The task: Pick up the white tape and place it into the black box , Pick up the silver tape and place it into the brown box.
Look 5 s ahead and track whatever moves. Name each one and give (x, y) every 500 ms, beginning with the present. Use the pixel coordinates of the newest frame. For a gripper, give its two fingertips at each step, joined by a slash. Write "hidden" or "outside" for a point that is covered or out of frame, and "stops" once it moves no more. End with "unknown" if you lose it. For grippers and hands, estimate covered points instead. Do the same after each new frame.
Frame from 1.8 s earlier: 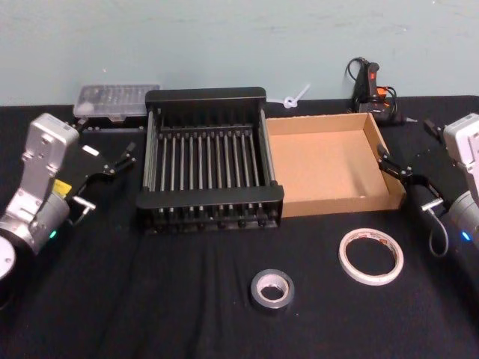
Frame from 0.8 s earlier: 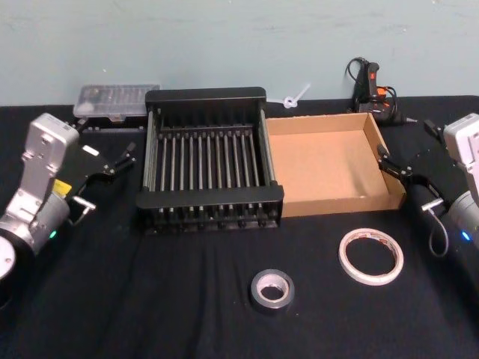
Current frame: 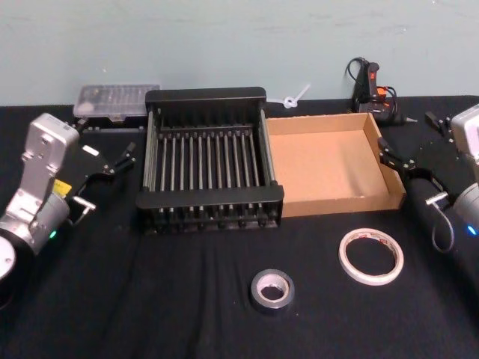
robot's right gripper: (381, 138)/(425, 116) (383, 139)/(427, 115) (386, 167)/(428, 143) (375, 213)/(413, 191) (372, 230)/(409, 209) (370, 237)/(405, 217) (368, 241)/(403, 221) (366, 243)/(401, 223) (365, 245)/(399, 225) (365, 245)/(399, 225) (368, 242)/(395, 227)

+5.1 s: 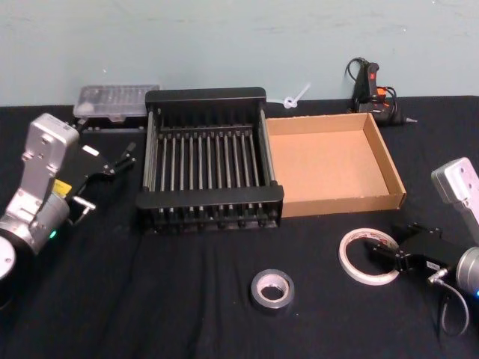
white tape roll: (371, 257) (369, 256) (368, 254) (364, 240) (353, 207) (323, 181) (292, 155) (268, 144) (249, 142) (240, 149) (238, 163)
robot's right gripper: (369, 241)/(393, 228) (380, 237)/(386, 233) (382, 236)/(386, 234) (378, 227)/(382, 224) (369, 182)/(373, 179) (341, 147)/(345, 145) (307, 128)/(311, 125) (272, 123)/(276, 120) (255, 122)/(259, 119) (255, 121)/(259, 119) (247, 126)/(264, 113)

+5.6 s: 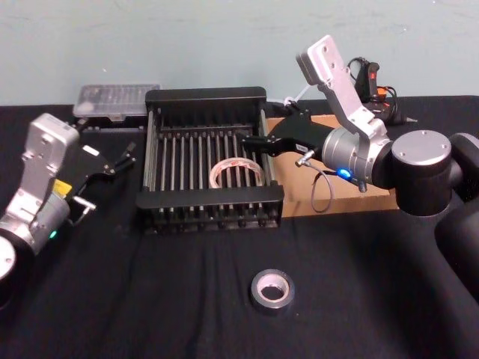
robot's right gripper: (239, 132)/(273, 108) (253, 131)/(287, 107) (295, 141)/(331, 117) (308, 189)/(341, 163) (287, 236)/(316, 205) (274, 267)/(298, 232) (269, 281)/(291, 245) (268, 287)/(289, 251) (265, 290)/(285, 254) (264, 291)/(284, 254) (266, 287)/(282, 257)

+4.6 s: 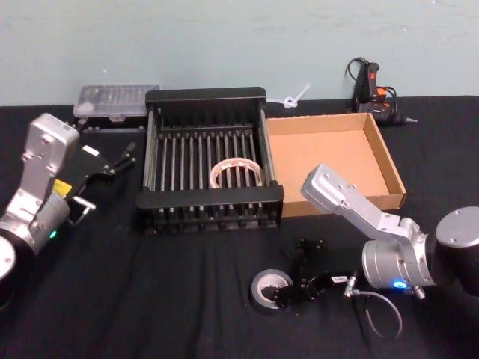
silver tape roll: (272, 292) (272, 292) (274, 289) (276, 287) (285, 272) (311, 227) (330, 184) (334, 163) (334, 159) (331, 167) (329, 173)
robot's right gripper: (264, 290)/(284, 254) (266, 285)/(281, 259) (272, 277)/(278, 266) (274, 275)/(278, 268) (282, 260)/(286, 253) (315, 211)/(320, 206) (335, 171)/(340, 166) (339, 151)/(345, 148) (339, 149)/(345, 145) (333, 152)/(348, 143) (325, 157)/(355, 140)

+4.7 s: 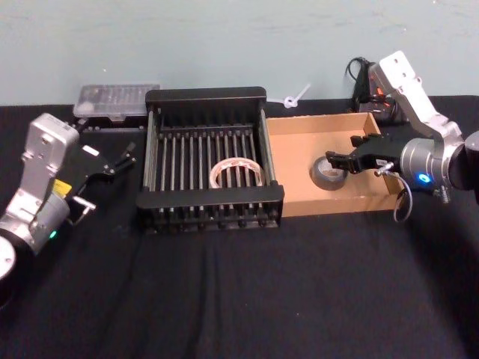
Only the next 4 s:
robot's right gripper: (329, 154)/(351, 142) (324, 157)/(357, 139) (329, 141)/(364, 123) (341, 132)/(384, 112) (353, 155)/(397, 136) stops

